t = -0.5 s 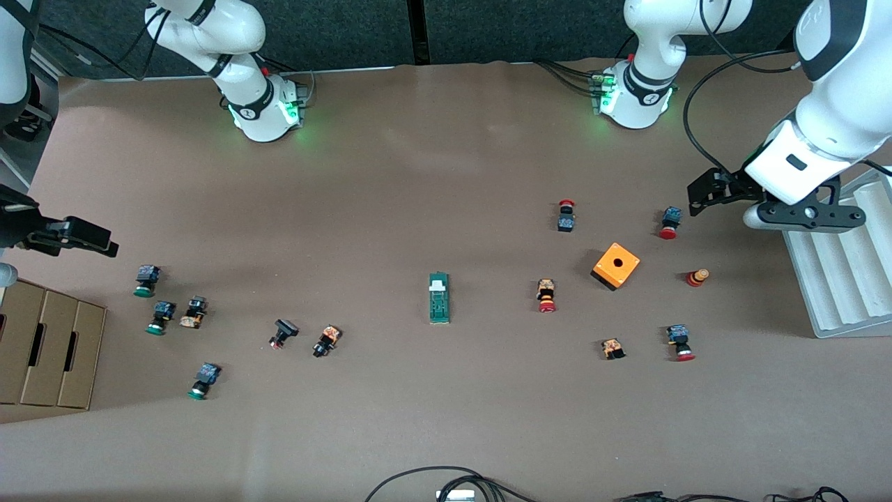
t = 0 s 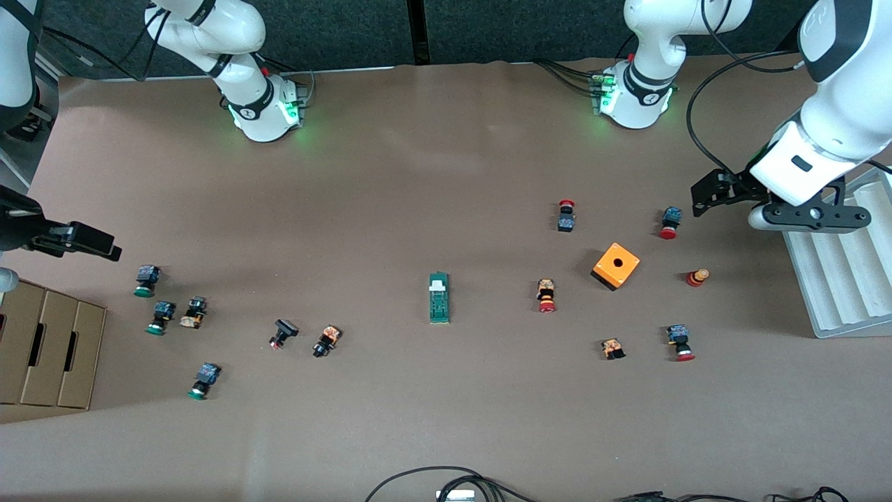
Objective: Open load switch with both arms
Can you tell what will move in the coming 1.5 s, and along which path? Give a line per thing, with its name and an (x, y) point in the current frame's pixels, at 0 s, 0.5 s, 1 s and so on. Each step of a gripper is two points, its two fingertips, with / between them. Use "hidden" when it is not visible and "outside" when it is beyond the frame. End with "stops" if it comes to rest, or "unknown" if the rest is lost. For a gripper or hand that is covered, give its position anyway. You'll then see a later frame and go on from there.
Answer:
robot's right gripper: (66, 253)/(117, 257) (66, 253)/(118, 258) (74, 247)/(125, 251) (80, 240)/(130, 243)

